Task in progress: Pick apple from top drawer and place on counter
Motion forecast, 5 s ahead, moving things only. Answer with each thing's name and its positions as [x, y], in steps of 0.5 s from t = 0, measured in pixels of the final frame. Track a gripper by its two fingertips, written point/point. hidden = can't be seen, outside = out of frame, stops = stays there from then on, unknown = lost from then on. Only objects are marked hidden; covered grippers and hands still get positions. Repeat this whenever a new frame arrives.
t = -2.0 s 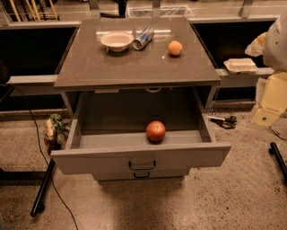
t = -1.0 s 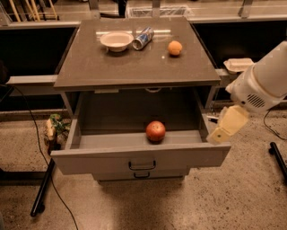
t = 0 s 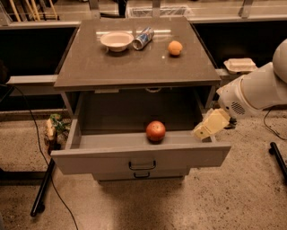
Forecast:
robot gripper: [196, 137]/[193, 129] [184, 139]/[184, 131] [175, 139]/[175, 131] [168, 138]/[169, 130] [162, 137]/[163, 129] [156, 137]/[157, 128] [150, 138]/[152, 128] [146, 140]/[149, 130] [145, 139]/[148, 131] [144, 139]/[147, 131] [149, 134]/[151, 126]

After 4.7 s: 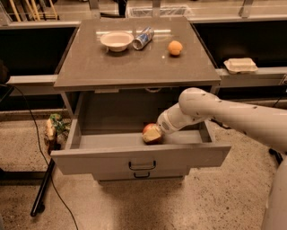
red apple: [152, 133] [159, 126] [163, 117] [165, 106] [167, 96] [165, 84] [163, 72] [161, 60] [158, 54] [157, 54] [159, 56]
robot gripper: [144, 139]/[147, 131] [151, 132]/[153, 123] [155, 123]/[157, 113] [158, 114]/[160, 102] [161, 105]/[162, 91] [158, 93]/[160, 80] [156, 82]/[158, 68] [153, 68]/[155, 56] [149, 61]/[152, 51] [148, 60]/[151, 50] [150, 61]/[153, 52]

